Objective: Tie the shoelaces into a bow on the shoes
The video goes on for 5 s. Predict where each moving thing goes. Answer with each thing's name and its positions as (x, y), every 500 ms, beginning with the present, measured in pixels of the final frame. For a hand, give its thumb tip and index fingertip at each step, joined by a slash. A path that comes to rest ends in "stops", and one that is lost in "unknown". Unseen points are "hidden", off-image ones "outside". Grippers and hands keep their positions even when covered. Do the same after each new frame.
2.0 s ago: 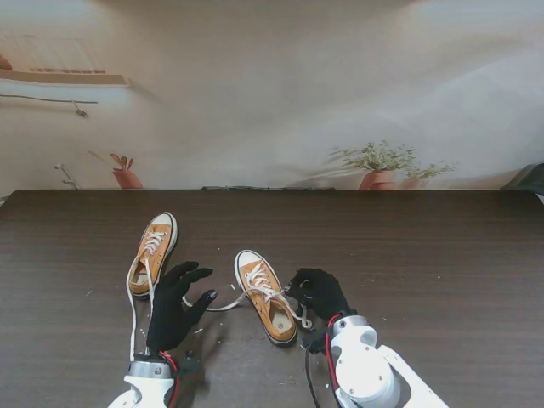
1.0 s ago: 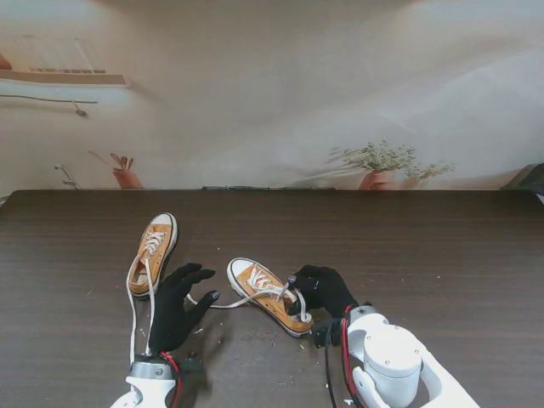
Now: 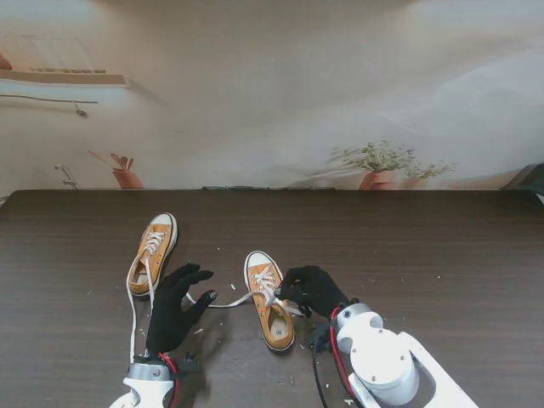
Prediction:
left black-gloved robot hand: (213, 294)/(212, 274) (219, 296)/(218, 275) (221, 297)/(219, 277) (221, 298)/(219, 277) (221, 298)/(220, 277) (223, 299)/(222, 276) (232, 309)/(232, 281) (240, 311)/(239, 286) (246, 306)/(249, 284) (252, 301)/(256, 281) (249, 298)/(253, 282)
right black-gloved robot hand: (277, 292)/(280, 298) (292, 307)/(298, 315) (301, 326)/(301, 316) (298, 321)/(301, 312) (293, 303)/(299, 313) (291, 296)/(296, 304) (291, 299)/(295, 306) (292, 300)/(295, 308) stops

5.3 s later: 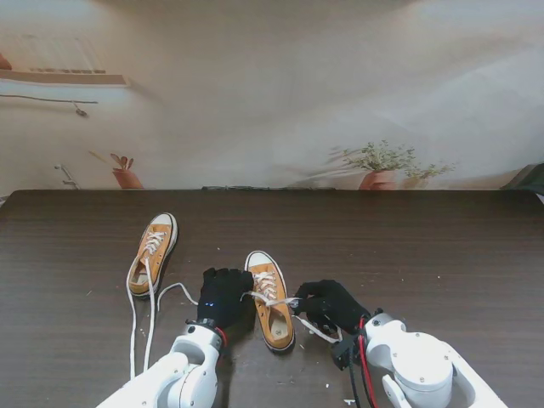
left black-gloved robot hand: (246, 298)/(251, 284) (238, 294)/(241, 282) (234, 292)/(235, 281) (234, 292)/(236, 282) (235, 292)/(237, 283) (224, 286)/(233, 279) (208, 280)/(224, 274) (206, 282)/(221, 273) (204, 284)/(220, 275) (205, 284)/(223, 276) (213, 285)/(226, 270)
right black-gloved robot hand: (292, 303)/(296, 312) (291, 304)/(295, 313) (291, 305)/(294, 315) (291, 306)/(294, 315) (291, 306)/(294, 315) (290, 306)/(295, 311) (290, 307)/(296, 304) (298, 305)/(303, 303) (304, 304)/(309, 302) stops

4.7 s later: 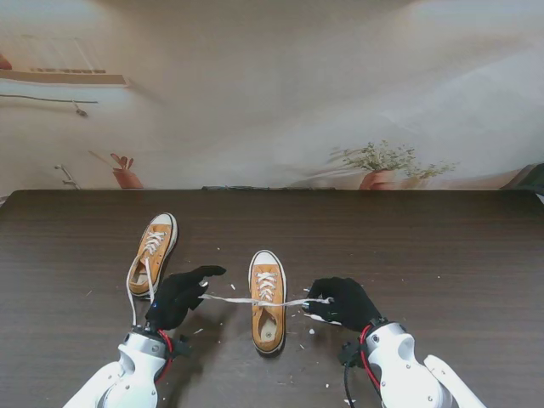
left black-gloved robot hand: (206, 284)/(224, 271) (220, 286)/(227, 269) (217, 286)/(220, 270) (233, 296)/(236, 277) (257, 308)/(265, 283) (275, 311)/(279, 289) (277, 302)/(276, 288) (271, 294)/(268, 285) (268, 292)/(264, 283) (267, 292)/(263, 284) (269, 299)/(265, 291)
right black-gloved robot hand: (304, 305)/(309, 302) (303, 305)/(307, 300) (309, 304)/(308, 291) (306, 303)/(302, 289) (297, 304)/(291, 290) (289, 309)/(284, 294) (285, 312)/(280, 300) (286, 310)/(283, 303) (297, 308)/(289, 301) (304, 306)/(289, 292) (296, 305)/(284, 269)

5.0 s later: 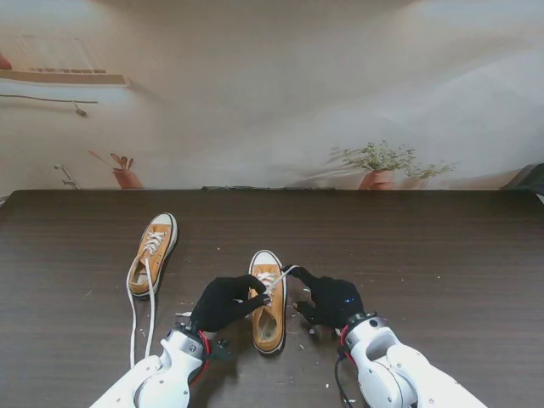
left black-gloved robot hand: (269, 299)/(265, 291) (269, 303)/(265, 294) (270, 306)/(266, 298) (271, 308)/(267, 299) (273, 310)/(268, 301) (272, 312)/(268, 302) (271, 313)/(267, 303) (271, 313)/(268, 303) (271, 313)/(268, 303) (263, 308)/(259, 299) (256, 305)/(252, 297)
right black-gloved robot hand: (296, 305)/(284, 269) (286, 300)/(278, 260) (282, 292)/(277, 257) (271, 291)/(269, 257) (267, 286)/(266, 255) (270, 278)/(265, 259) (276, 273)/(267, 266) (279, 267)/(267, 264) (285, 265)/(268, 261) (288, 263)/(272, 264) (287, 262)/(272, 264)

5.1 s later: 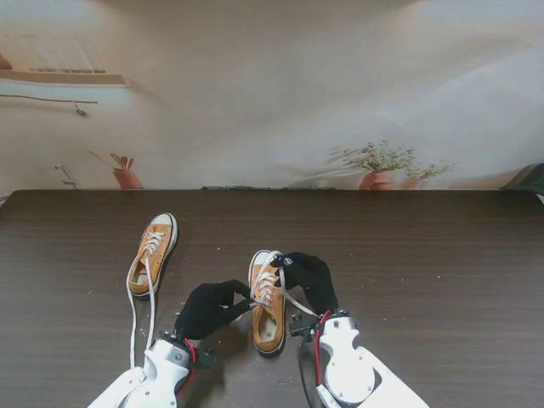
left black-gloved robot hand: (255, 304)/(252, 297) (258, 303)/(255, 296) (260, 305)/(256, 297) (264, 307)/(259, 298) (264, 307)/(259, 299) (265, 310)/(260, 301) (270, 317)/(266, 307) (273, 319)/(269, 309) (275, 321)/(272, 311) (281, 324)/(279, 314) (273, 316)/(270, 304)
right black-gloved robot hand: (286, 262)/(272, 263) (281, 280)/(278, 263) (287, 276)/(280, 262) (287, 276)/(281, 264) (285, 284)/(276, 277) (297, 299)/(275, 284) (294, 283)/(283, 266) (286, 281)/(277, 260) (283, 283)/(276, 265) (281, 286)/(274, 269) (280, 281)/(267, 271)

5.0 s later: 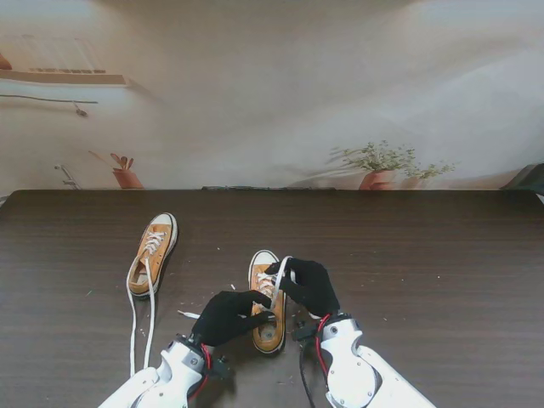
left black-gloved robot hand: (273, 316)/(270, 304) (249, 301)/(245, 286) (222, 291)/(215, 275) (215, 308)/(211, 298) (234, 338)/(230, 344) (255, 325)/(253, 339) (253, 313)/(262, 328) (244, 299)/(255, 305) (247, 298)/(256, 287) (250, 298)/(260, 281) (252, 299)/(261, 274)

